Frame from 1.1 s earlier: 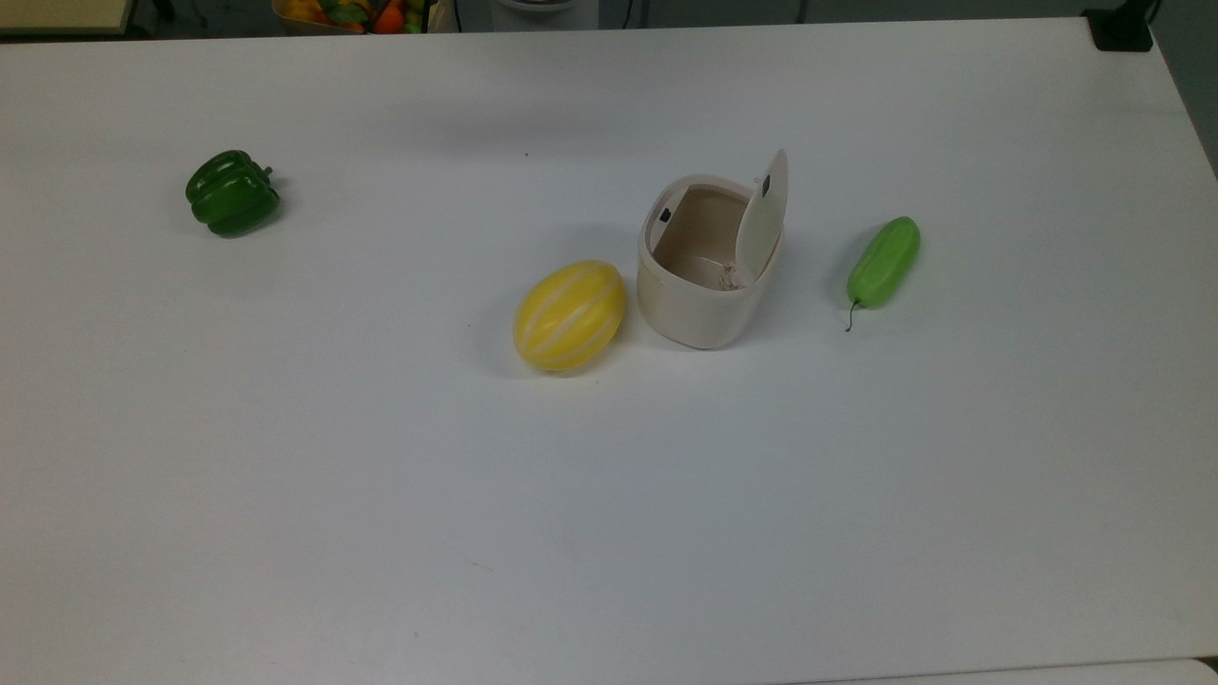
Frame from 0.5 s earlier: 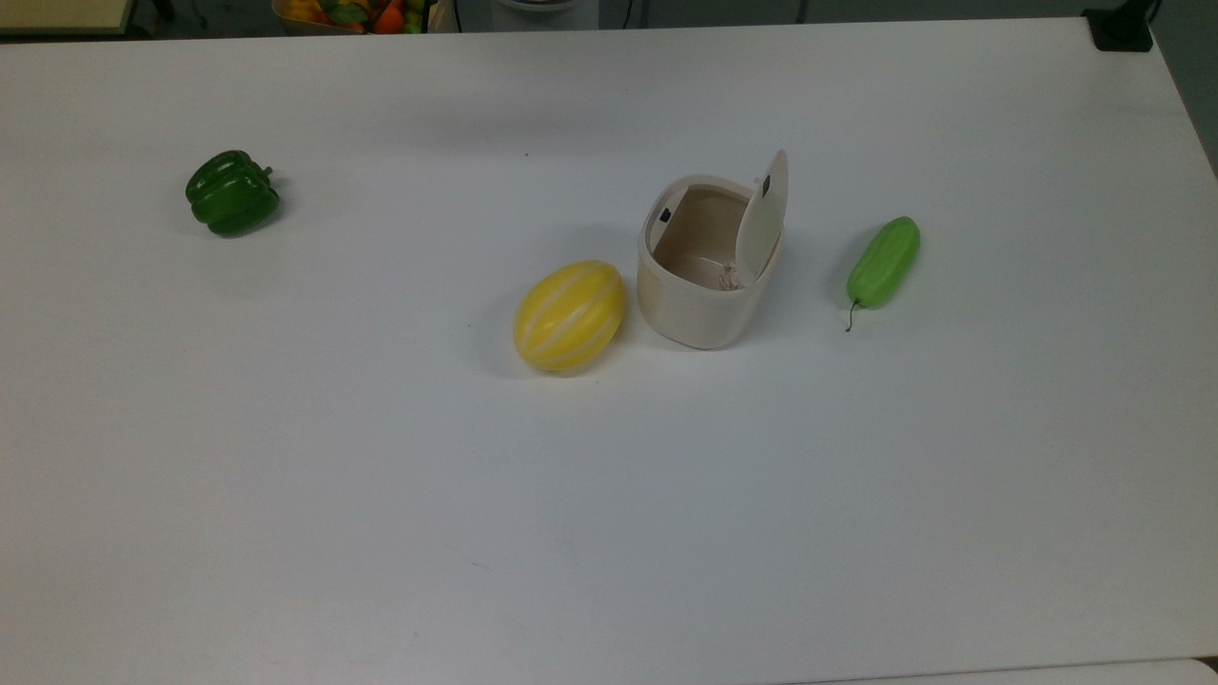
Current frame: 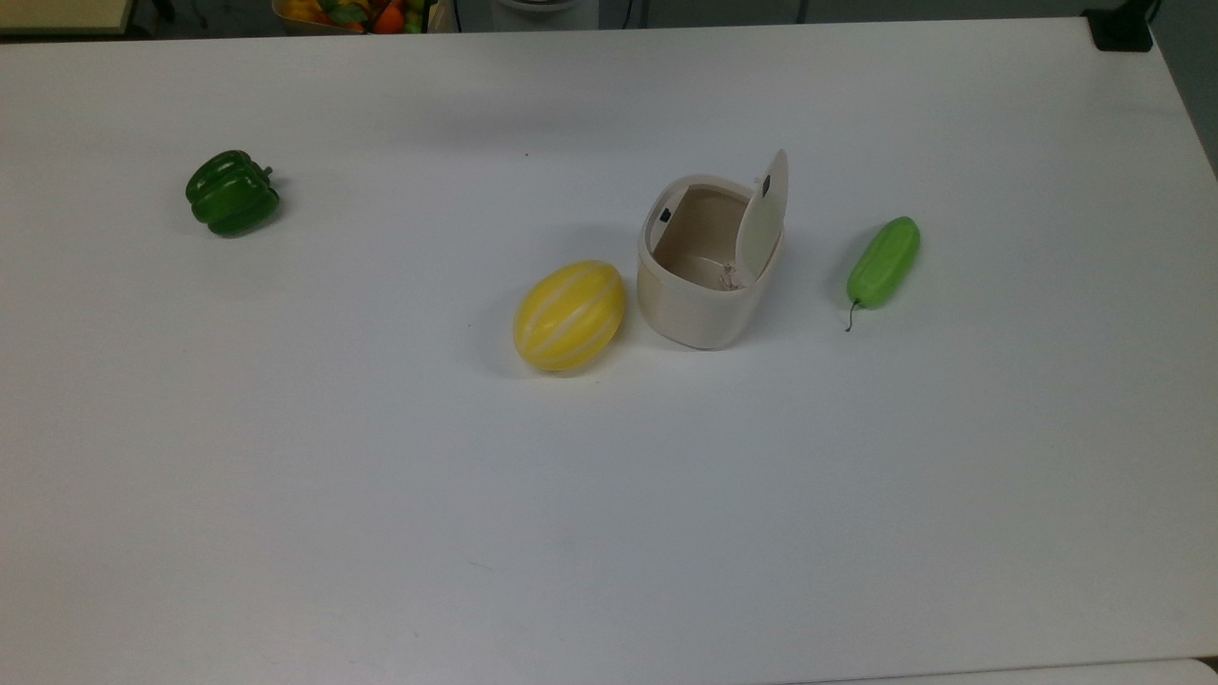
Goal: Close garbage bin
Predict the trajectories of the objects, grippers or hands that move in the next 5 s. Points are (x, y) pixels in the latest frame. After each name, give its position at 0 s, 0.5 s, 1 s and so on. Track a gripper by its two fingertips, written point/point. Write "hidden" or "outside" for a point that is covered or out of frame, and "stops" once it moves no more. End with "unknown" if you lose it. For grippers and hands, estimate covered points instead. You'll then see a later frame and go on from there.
gripper: outside outside outside outside outside outside (414, 2)/outside (576, 61)/(578, 60) (731, 153)/(732, 152) (789, 187)/(789, 187) (771, 219)/(772, 218)

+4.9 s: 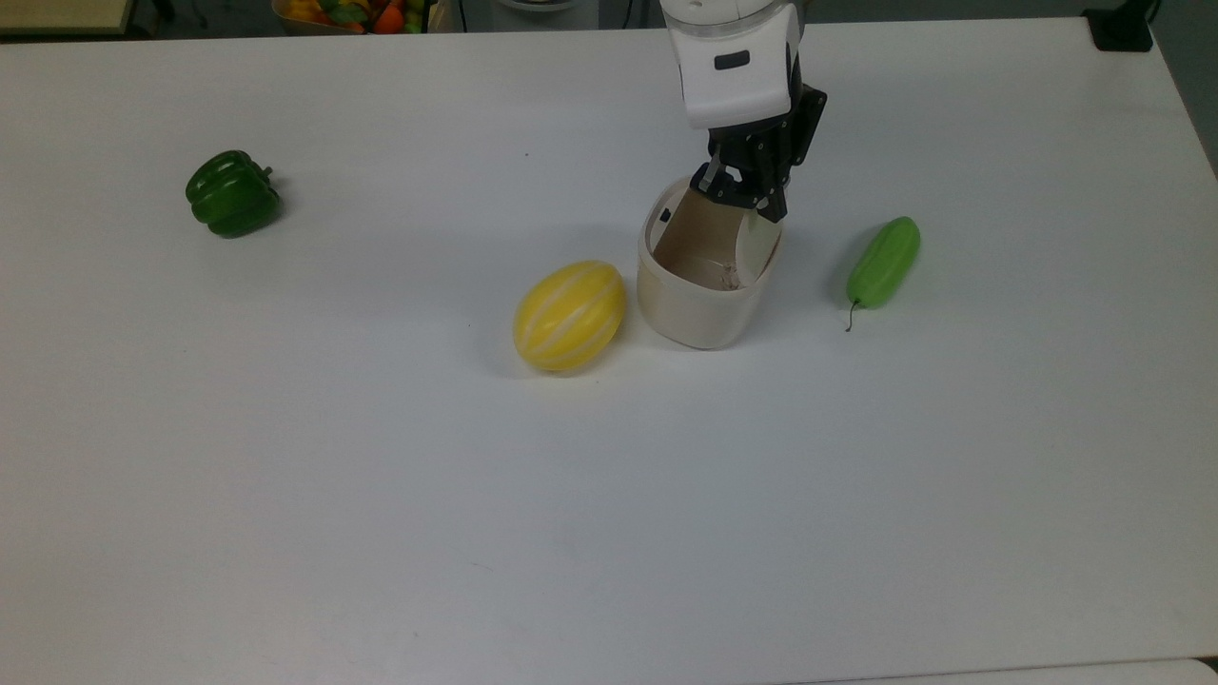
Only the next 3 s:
beige garbage bin lid: (761, 219) (735, 220) (722, 225) (716, 231) stops
gripper: (775, 219)/(776, 218) (714, 203)/(715, 203) (675, 209)/(675, 209) (670, 229)/(671, 228) (671, 230)/(672, 230) (637, 154)/(638, 153) (405, 42)/(442, 42)

